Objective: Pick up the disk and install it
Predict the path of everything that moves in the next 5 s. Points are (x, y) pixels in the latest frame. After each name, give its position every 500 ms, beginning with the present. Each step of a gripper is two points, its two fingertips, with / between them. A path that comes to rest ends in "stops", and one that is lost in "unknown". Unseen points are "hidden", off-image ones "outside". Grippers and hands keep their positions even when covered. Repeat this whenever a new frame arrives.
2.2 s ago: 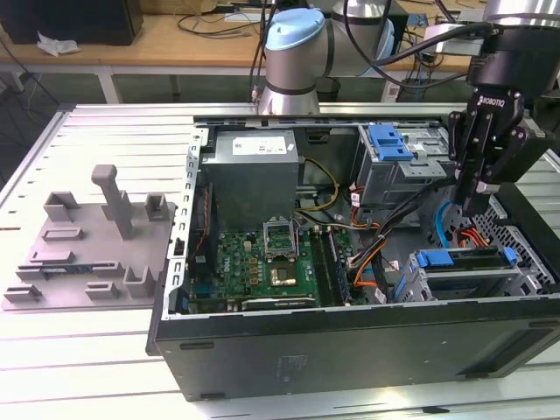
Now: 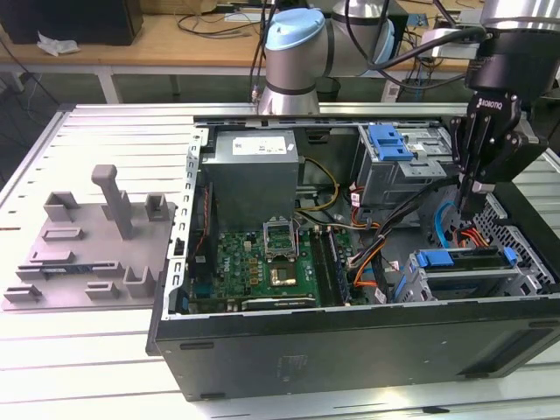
gripper: (466, 208)/(469, 210) (468, 210)/(471, 212) (469, 211)/(472, 213) (469, 212)/(472, 214) (468, 212)/(471, 214) (470, 211)/(472, 214) (469, 214)/(472, 216) (468, 217)/(470, 219) (468, 219)/(470, 222) (470, 223)/(472, 227) (471, 227)/(473, 230)

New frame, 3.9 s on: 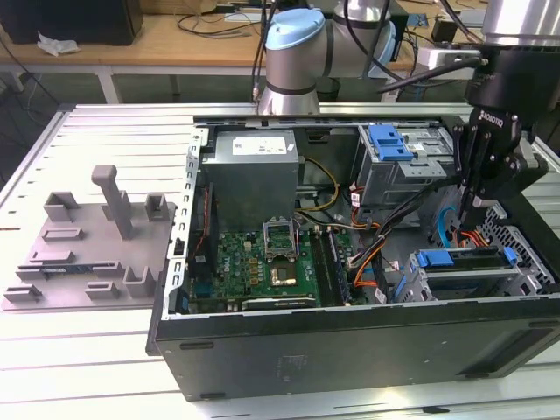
gripper: (467, 219)/(470, 222) (470, 223)/(472, 226) (471, 226)/(473, 230) (469, 230)/(472, 233) (468, 232)/(471, 236) (467, 231)/(469, 236) (468, 232)/(470, 236) (469, 234)/(471, 238) (471, 236)/(473, 241) stops

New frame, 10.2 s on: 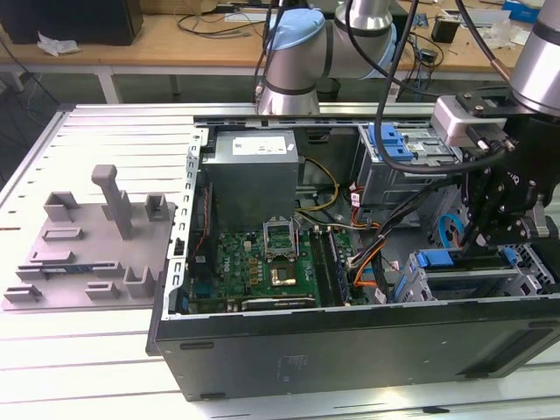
gripper: (468, 246)/(471, 250) (467, 247)/(470, 252) (467, 247)/(470, 251) (467, 247)/(470, 251) (467, 246)/(470, 251) (466, 237)/(476, 254) (469, 219)/(487, 248) (471, 209)/(495, 246) stops

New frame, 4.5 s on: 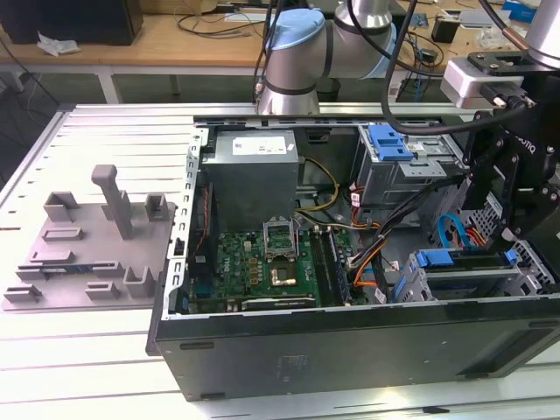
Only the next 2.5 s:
gripper: (471, 209)/(495, 246) (471, 209)/(495, 246) (473, 215)/(490, 243) (479, 227)/(482, 231) stops

